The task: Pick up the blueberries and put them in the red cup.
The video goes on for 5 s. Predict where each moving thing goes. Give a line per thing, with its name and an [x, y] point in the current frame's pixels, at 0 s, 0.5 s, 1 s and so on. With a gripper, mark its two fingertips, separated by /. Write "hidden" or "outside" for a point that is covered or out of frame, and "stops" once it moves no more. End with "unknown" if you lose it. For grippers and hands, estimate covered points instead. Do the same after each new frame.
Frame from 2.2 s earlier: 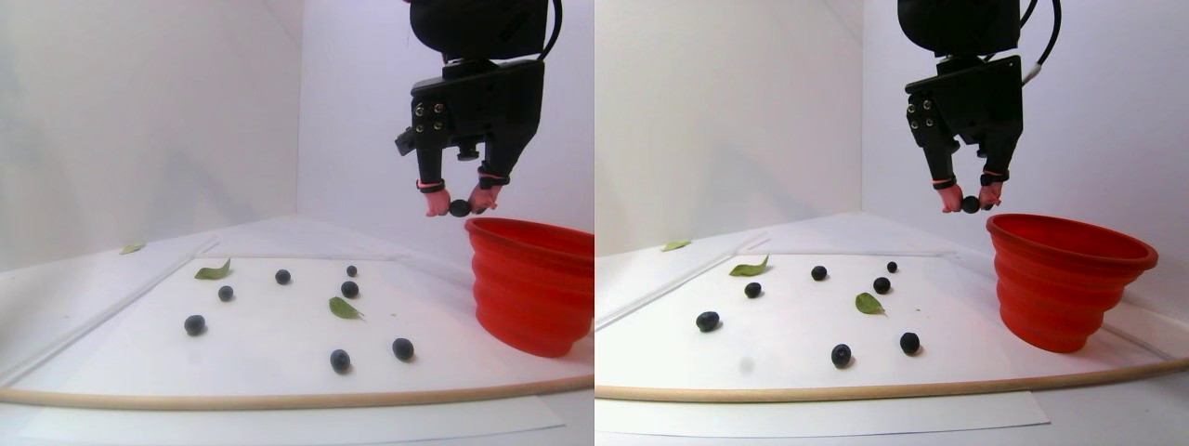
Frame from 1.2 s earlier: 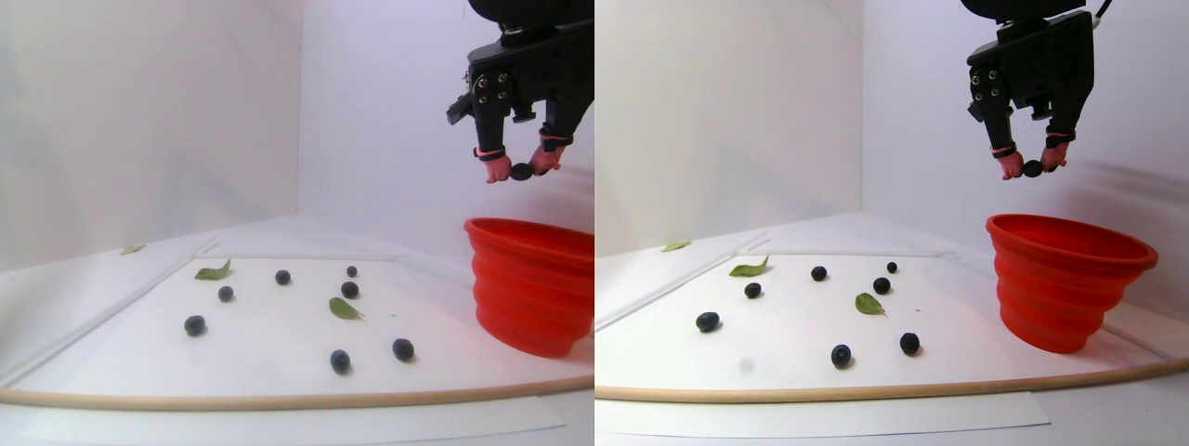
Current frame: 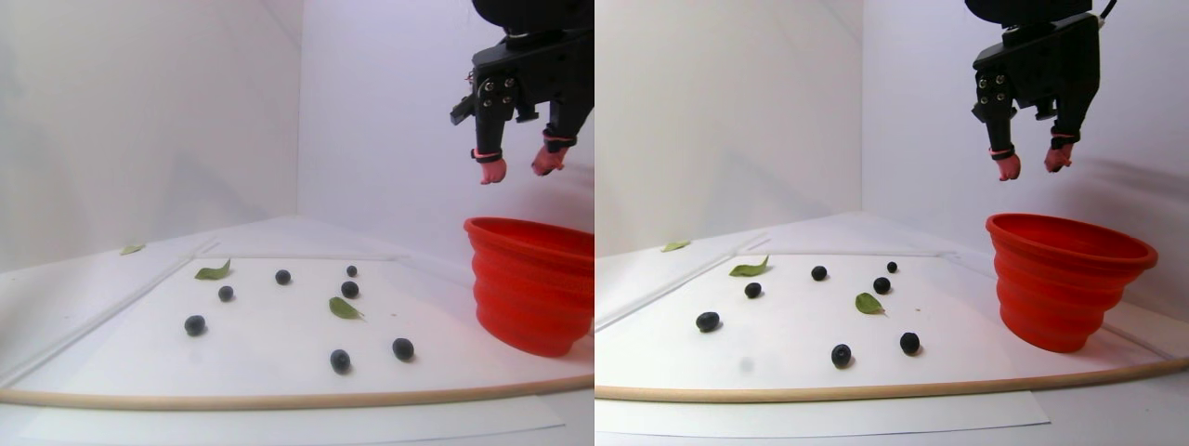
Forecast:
black gripper with pink fingertips: [494, 180]/[542, 171] [449, 185]/[492, 178] [413, 195]/[455, 191] [385, 205]/[424, 201] [366, 206]/[403, 203] [356, 226]/[394, 223] [346, 247]/[386, 246] [338, 265]/[382, 267] [335, 268]/[378, 271] [333, 273]/[375, 277] [331, 280]/[373, 286]

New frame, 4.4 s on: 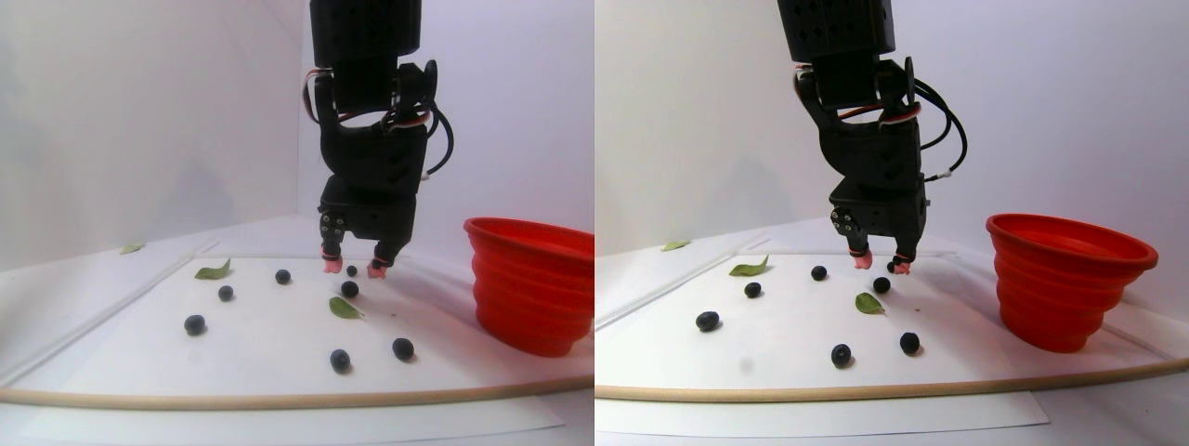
dark blueberry: [349, 290] [349, 290] [349, 290] [349, 290] [349, 290] [350, 287] [350, 284] [351, 281] [357, 265] [363, 249] [372, 233]
black gripper with pink fingertips: [333, 271]/[375, 275] [332, 279]/[374, 285] [327, 282]/[370, 288] [330, 289]/[370, 293] [332, 290]/[368, 292] [333, 287]/[368, 289] [334, 283]/[368, 286] [334, 279]/[368, 282] [340, 264]/[374, 266] [346, 250]/[381, 249] [355, 235]/[390, 233]

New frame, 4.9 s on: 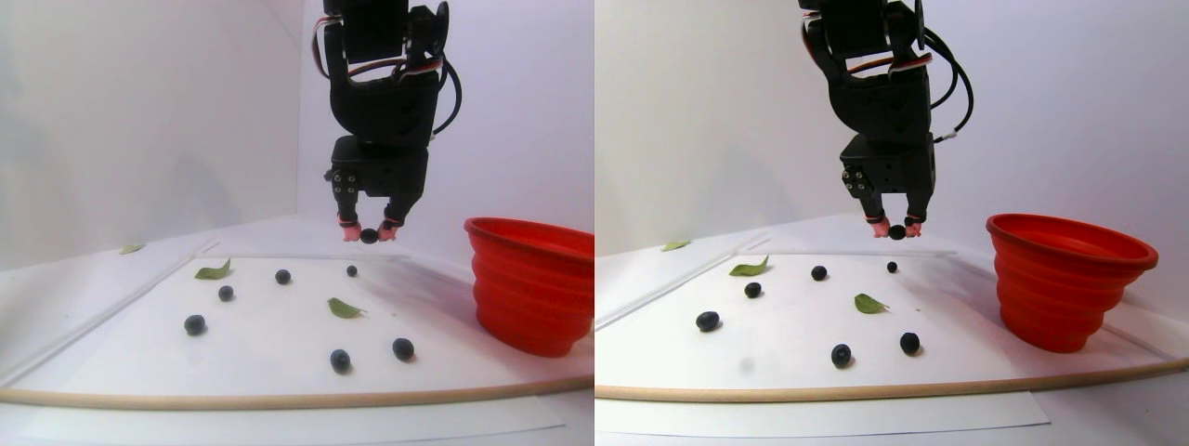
dark blueberry: [368, 236] [386, 221] [403, 204] [435, 195] [474, 191] [502, 180] [524, 186] hidden hidden hidden hidden
black gripper with pink fingertips: [351, 238]/[386, 236] [368, 222]/[403, 219] [386, 206]/[422, 203] [416, 199]/[455, 193] [451, 195]/[494, 188] [480, 186]/[524, 177] [502, 193]/[550, 184] [506, 198]/[559, 189] [492, 197]/[543, 188] [457, 200]/[506, 192] [423, 202]/[467, 195]

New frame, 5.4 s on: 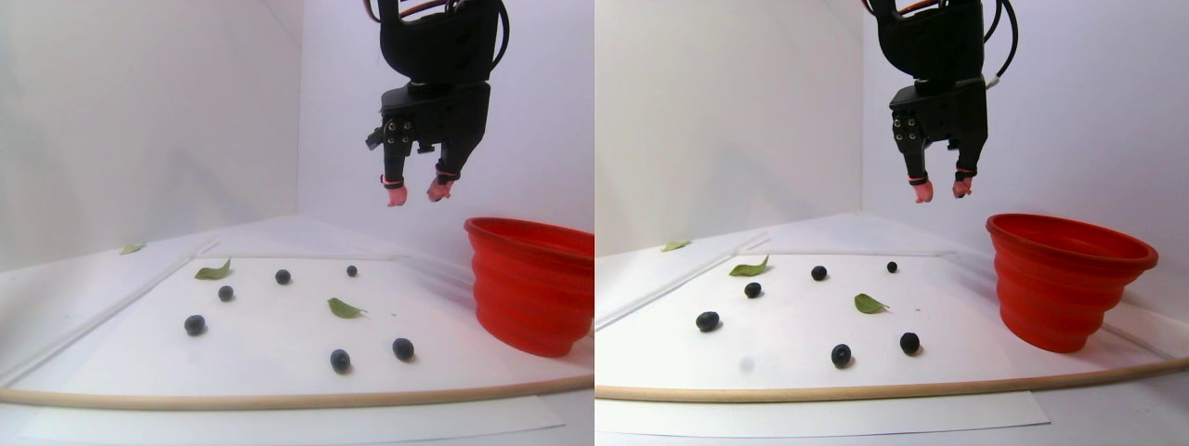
black gripper with pink fingertips: [396, 203]/[437, 197] [375, 227]/[414, 223] [360, 238]/[399, 236] [355, 244]/[393, 243] [349, 251]/[387, 250] [343, 256]/[380, 257] [339, 258]/[375, 260] [339, 261]/[373, 263] [337, 269]/[371, 271] stops

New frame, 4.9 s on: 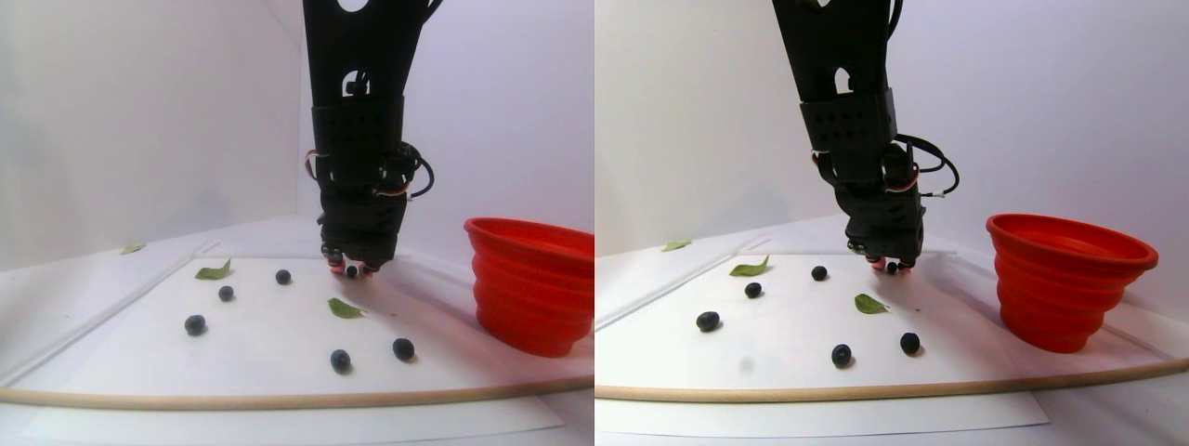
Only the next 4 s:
small dark blueberry: [351, 271] [353, 273] [355, 275] [355, 271] [364, 259] [375, 245] [392, 230] [411, 215] [429, 200]
black gripper with pink fingertips: [336, 273]/[368, 275] [338, 274]/[369, 275] [340, 275]/[370, 275] [340, 271]/[370, 271] [349, 261]/[379, 259] [360, 246]/[390, 245] [377, 232]/[407, 229] [396, 217]/[427, 214] [414, 202]/[446, 198]

